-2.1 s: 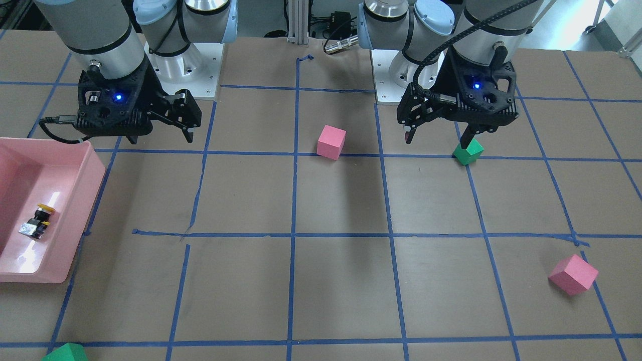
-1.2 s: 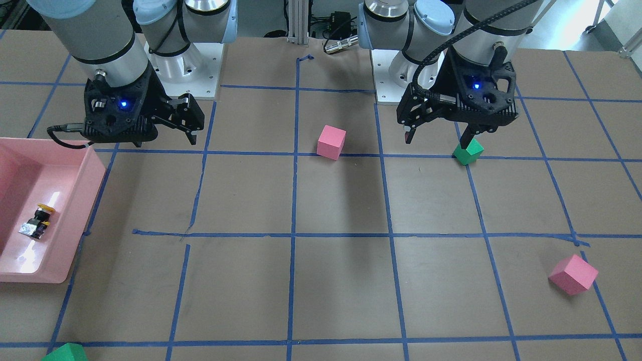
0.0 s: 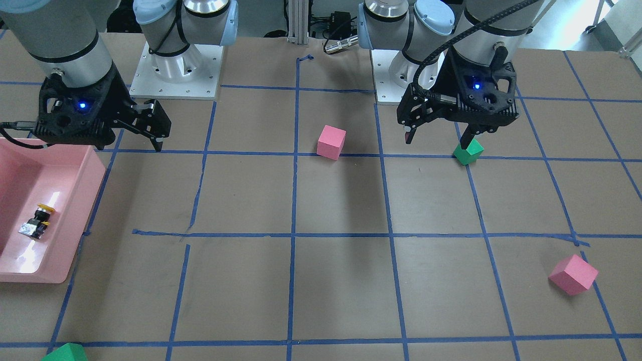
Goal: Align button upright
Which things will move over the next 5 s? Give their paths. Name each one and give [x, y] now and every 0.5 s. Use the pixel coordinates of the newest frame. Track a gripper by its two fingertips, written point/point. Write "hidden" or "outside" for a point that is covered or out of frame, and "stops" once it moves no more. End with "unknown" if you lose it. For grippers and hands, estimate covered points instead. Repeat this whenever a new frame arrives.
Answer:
yellow-capped black push button: [37, 222] [37, 222] [37, 222] [37, 222] [37, 222] [36, 222] [35, 222] [24, 221] [5, 216] [77, 233] [148, 249]
robot's right gripper: [158, 147]/[105, 146] [85, 160]/[30, 159] [40, 191]/outside [43, 215]/[0, 209] [48, 219]/[9, 214] [51, 223]/[17, 218] [51, 223]/[30, 220] [32, 221]/[15, 218] [11, 212]/outside [67, 228]/[46, 228] [202, 255]/[185, 256]

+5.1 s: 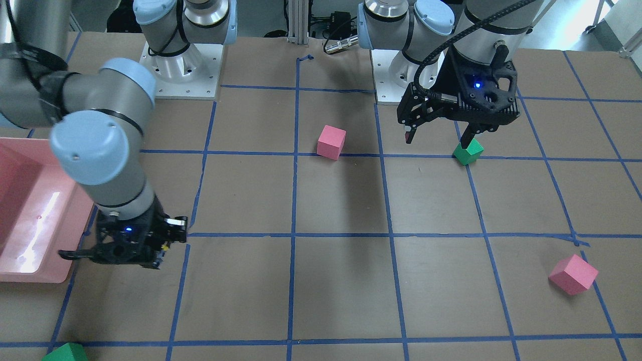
yellow-capped black push button: [159, 252] hidden hidden hidden [302, 269] stops
robot's left gripper: [464, 143]/[413, 139] [464, 143]/[413, 139] [464, 143]/[412, 139] [464, 143]/[413, 139] [463, 142]/[412, 138] [455, 153]/[406, 151] [434, 161]/[390, 165] [398, 191]/[357, 195] [371, 213]/[331, 215] [351, 229]/[313, 230] [336, 238]/[299, 240]
robot's right gripper: [217, 260]/[200, 260] [278, 267]/[263, 269] [310, 265]/[295, 267] [312, 264]/[296, 266] [318, 252]/[280, 260] [279, 235]/[237, 244] [209, 208]/[161, 213] [199, 177]/[147, 181] [198, 154]/[148, 157] [198, 135]/[149, 139] [197, 135]/[148, 139]

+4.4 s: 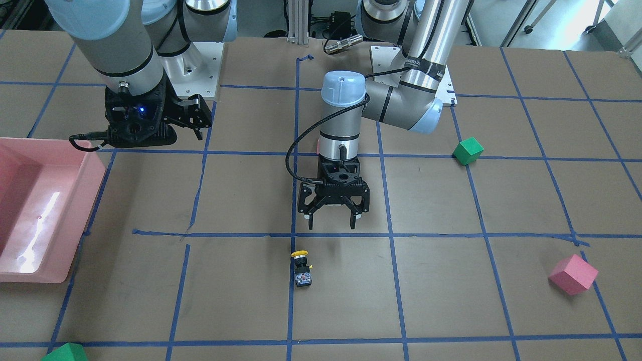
yellow-capped black push button: [302, 269] [302, 269] [302, 269] [302, 269] [302, 267] [302, 264] [302, 261] [299, 250] [297, 238] [294, 226] [293, 225]
robot's left gripper: [354, 227]/[315, 228] [341, 236]/[304, 238] [326, 249]/[289, 252] [322, 259]/[286, 262] [318, 262]/[289, 264] [311, 264]/[294, 265] [312, 259]/[294, 260] [316, 247]/[298, 247] [313, 226]/[296, 227] [299, 210]/[284, 216] [293, 206]/[281, 217]

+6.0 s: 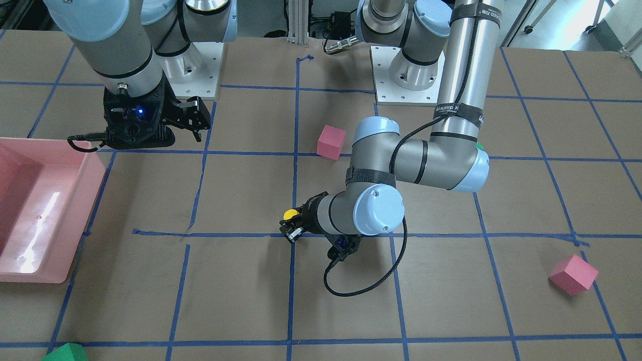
robot's left gripper: [295, 213]/[284, 224] [291, 211]/[280, 222] [291, 211]/[281, 223] [300, 206]/[277, 229] [321, 206]/[292, 227] [363, 177]/[324, 185] [400, 142]/[353, 135] [426, 123]/[377, 114] [446, 121]/[396, 115] [457, 125]/[407, 121] [456, 130]/[407, 127]
robot's right gripper: [197, 137]/[148, 140] [198, 137]/[149, 141] [198, 137]/[150, 141] [199, 137]/[151, 141] [200, 137]/[151, 141] [199, 137]/[150, 140] [200, 137]/[151, 140] [198, 139]/[149, 143] [192, 148]/[142, 151] [186, 149]/[136, 152] [186, 148]/[136, 151]

